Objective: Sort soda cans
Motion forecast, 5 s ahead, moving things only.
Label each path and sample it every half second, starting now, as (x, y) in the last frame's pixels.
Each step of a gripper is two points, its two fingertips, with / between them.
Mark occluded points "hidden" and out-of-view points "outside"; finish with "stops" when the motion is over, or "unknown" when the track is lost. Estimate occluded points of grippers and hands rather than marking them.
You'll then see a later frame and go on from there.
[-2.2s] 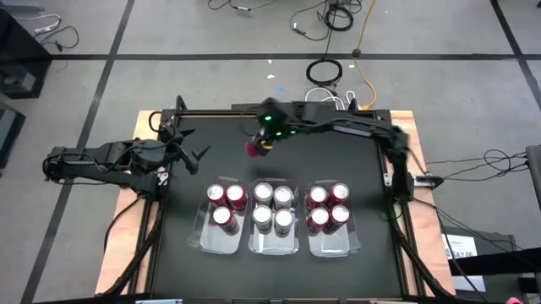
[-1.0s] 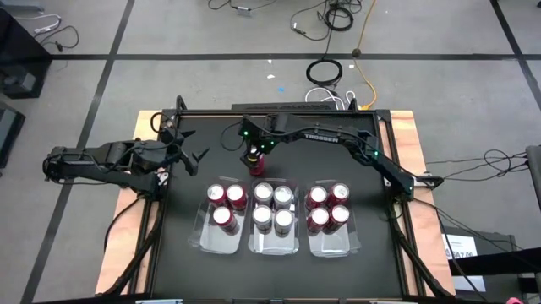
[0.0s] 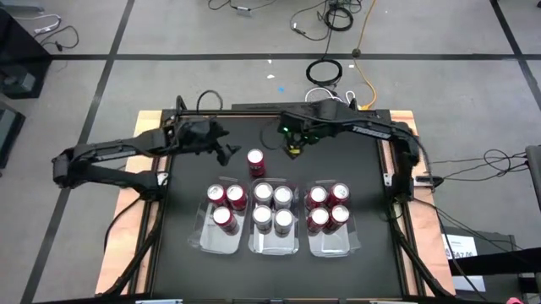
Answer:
red soda can: (256, 163) (256, 163) (256, 163) (256, 163) (256, 163) (256, 163) (254, 161) (217, 158) (197, 186) (201, 210) (208, 214)
robot's left gripper: (228, 134)/(239, 149) (242, 123)/(255, 136) (247, 137)/(261, 149) (251, 147)/(264, 160) (247, 153)/(261, 166) (249, 153)/(261, 166) (248, 152)/(259, 163) (215, 136)/(229, 147) (183, 175)/(197, 186) (189, 204)/(202, 217) (202, 208)/(216, 219)
robot's right gripper: (294, 144)/(310, 130) (324, 157)/(341, 154) (335, 156)/(350, 156) (335, 155)/(350, 154) (333, 154)/(347, 153) (332, 154)/(347, 153) (332, 154)/(347, 153) (331, 155)/(346, 153) (325, 154)/(339, 153) (316, 163)/(329, 161) (315, 171)/(328, 168)

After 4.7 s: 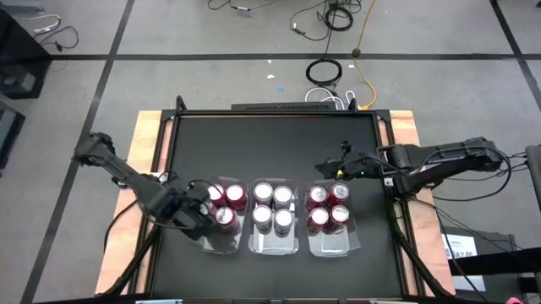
robot's left gripper: (196, 206)/(209, 218) (207, 209)/(220, 221) (209, 209)/(223, 221) (210, 207)/(223, 220) (210, 202)/(225, 219) (203, 202)/(217, 220) (203, 192)/(210, 215) (230, 188)/(227, 214) (218, 168)/(215, 191) (212, 166)/(210, 187) (214, 173)/(210, 194)
robot's right gripper: (315, 166)/(328, 165) (315, 172)/(328, 169) (315, 178)/(328, 173) (315, 181)/(327, 176) (315, 181)/(327, 176) (318, 198)/(327, 188) (320, 200)/(329, 189) stops

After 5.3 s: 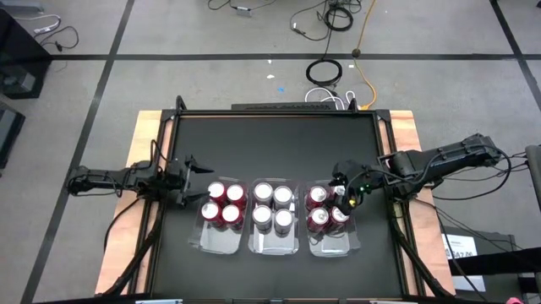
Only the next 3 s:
robot's right gripper: (322, 202)/(328, 186) (331, 184)/(338, 166) (339, 179)/(343, 160) (341, 186)/(342, 169) (341, 191)/(339, 172) stops

